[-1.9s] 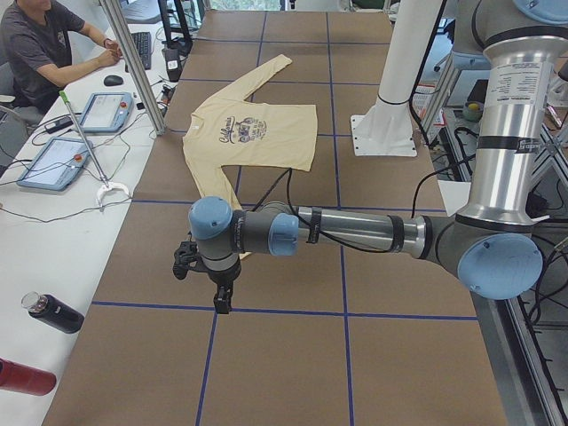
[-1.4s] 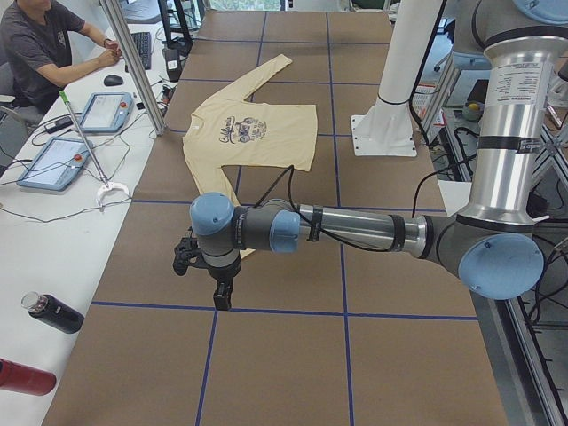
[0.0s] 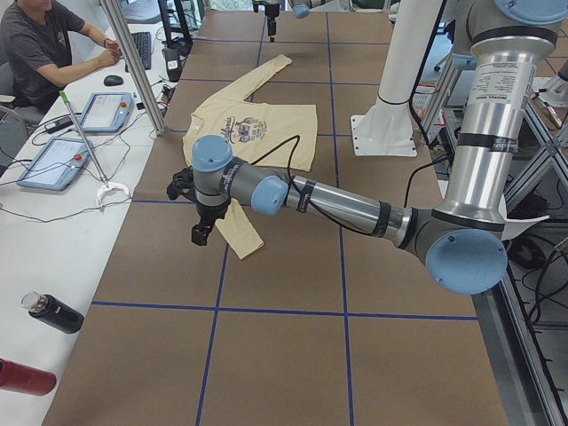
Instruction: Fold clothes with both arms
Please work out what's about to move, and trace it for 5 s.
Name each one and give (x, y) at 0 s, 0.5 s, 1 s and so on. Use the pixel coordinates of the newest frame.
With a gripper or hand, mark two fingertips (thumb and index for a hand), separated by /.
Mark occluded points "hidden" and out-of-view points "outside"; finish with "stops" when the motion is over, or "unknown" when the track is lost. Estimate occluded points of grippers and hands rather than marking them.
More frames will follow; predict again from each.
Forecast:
robot's left gripper: (204, 243)/(220, 219) (205, 239)/(223, 216) (205, 237)/(223, 215) (205, 236)/(223, 214) (205, 236)/(223, 213) (205, 235)/(223, 212) (205, 230)/(223, 208) stops
robot's right gripper: (272, 41)/(270, 35) (276, 53)/(275, 45) (283, 57)/(281, 50) (286, 59)/(284, 51) (288, 61)/(286, 53) (288, 62)/(286, 57) (287, 62)/(286, 58) (285, 59)/(285, 59) (278, 55)/(278, 55) (255, 58)/(255, 58) (232, 62)/(232, 62)

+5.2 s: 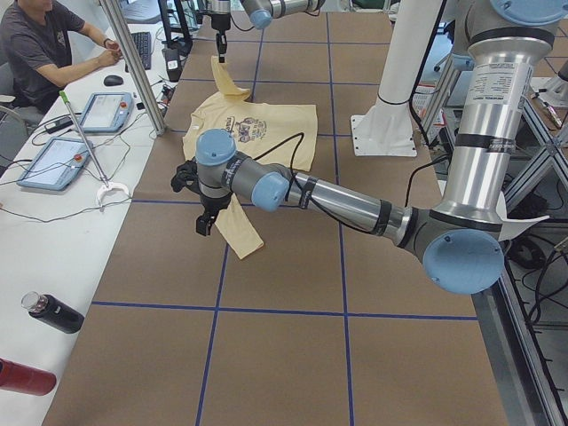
hand on the left: (115, 52)/(120, 56) (115, 52)/(120, 56) (115, 52)/(120, 56) (115, 52)/(120, 56) (115, 52)/(120, 56) (115, 52)/(120, 56) (115, 52)/(120, 56) (115, 60)/(120, 64) (112, 80)/(119, 85) (111, 65)/(115, 69) (114, 55)/(119, 58)
robot's left gripper: (208, 232)/(224, 209) (208, 238)/(223, 214) (207, 243)/(222, 218) (206, 244)/(222, 219) (203, 248)/(218, 223) (202, 246)/(217, 221) (202, 228)/(214, 205) (221, 231)/(228, 208) (238, 248)/(242, 227) (243, 257)/(246, 237) (244, 258)/(248, 238)
robot's right gripper: (222, 63)/(222, 63) (218, 85)/(218, 85) (225, 103)/(224, 102) (221, 112)/(221, 111) (212, 119)/(212, 116) (208, 119)/(212, 111) (211, 111)/(217, 103) (218, 99)/(224, 91) (223, 96)/(228, 88) stops

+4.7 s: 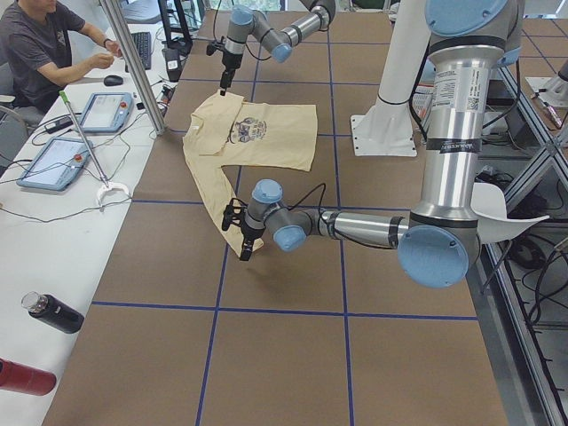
robot's left gripper: (243, 259)/(247, 238) (245, 257)/(249, 238) (246, 258)/(249, 242) (247, 259)/(250, 244) (248, 261)/(251, 246) (249, 257)/(251, 248) (251, 245)/(251, 245) (251, 215)/(251, 215) (231, 165)/(231, 164) (217, 123)/(217, 123) (206, 90)/(206, 90)
robot's right gripper: (223, 96)/(228, 88) (223, 95)/(228, 87) (223, 95)/(227, 87) (223, 96)/(227, 87) (223, 96)/(227, 87) (223, 96)/(227, 87) (223, 95)/(227, 87) (227, 92)/(232, 84) (236, 79)/(240, 72) (247, 55)/(249, 45) (254, 41)/(255, 32)

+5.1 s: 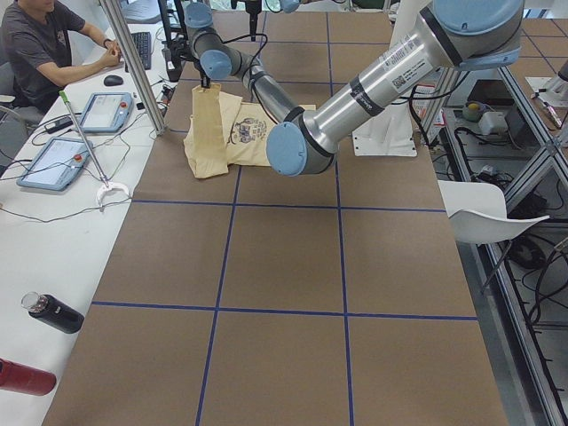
robot's left gripper: (207, 88)/(207, 87) (217, 79)/(217, 78) (221, 89)/(221, 89) (223, 92)/(223, 92) (235, 102)/(235, 102) (240, 101)/(240, 99) (242, 103)/(245, 85) (244, 105)/(246, 87) (254, 109)/(256, 90) (264, 125)/(267, 105) (269, 135)/(271, 115)
robot's right gripper: (254, 41)/(255, 31) (254, 40)/(255, 30) (254, 41)/(254, 31) (253, 42)/(254, 32) (252, 44)/(253, 34) (250, 45)/(252, 35) (249, 46)/(250, 35) (251, 47)/(252, 38) (261, 52)/(264, 45) (275, 72)/(279, 66) (291, 92)/(295, 86)

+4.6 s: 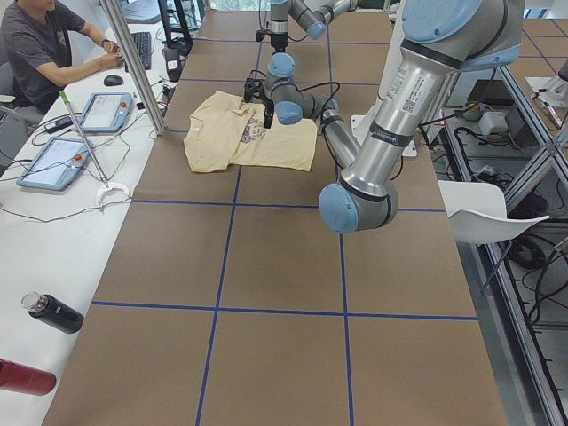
robot's left gripper: (265, 126)/(268, 107) (269, 136)/(271, 116) (270, 139)/(272, 119) (271, 138)/(273, 118) (271, 138)/(273, 118) (271, 138)/(273, 118) (271, 138)/(273, 118) (271, 138)/(273, 118) (271, 138)/(273, 118) (277, 147)/(278, 128) (294, 165)/(294, 147)
robot's right gripper: (277, 75)/(281, 69) (292, 93)/(296, 87) (305, 102)/(309, 94) (311, 109)/(315, 100) (312, 110)/(315, 102) (313, 110)/(315, 104) (313, 109)/(315, 105) (314, 108)/(315, 105) (314, 103)/(314, 103) stops

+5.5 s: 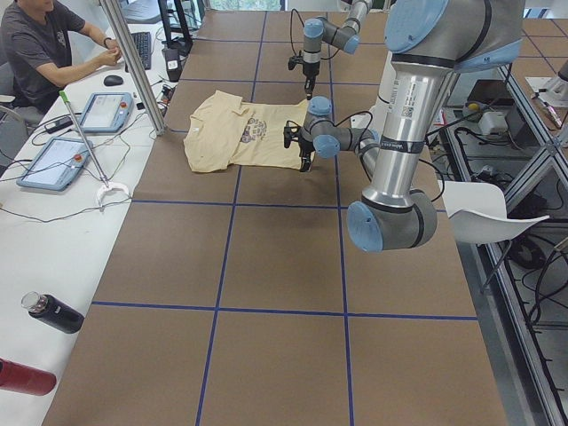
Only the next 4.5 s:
hand on the left: (115, 51)/(120, 54) (112, 49)/(118, 51) (109, 47)/(116, 48) (105, 47)/(111, 49) (102, 46)/(107, 50) (104, 47)/(111, 49) (107, 47)/(114, 48) (109, 47)/(116, 48) stops
robot's left gripper: (302, 171)/(301, 156) (306, 171)/(306, 160) (306, 172)/(306, 162) (306, 173)/(306, 164) (306, 172)/(306, 165) (306, 171)/(306, 166) (306, 168)/(306, 168) (308, 162)/(308, 162) (309, 159)/(309, 159) (314, 161)/(314, 161)

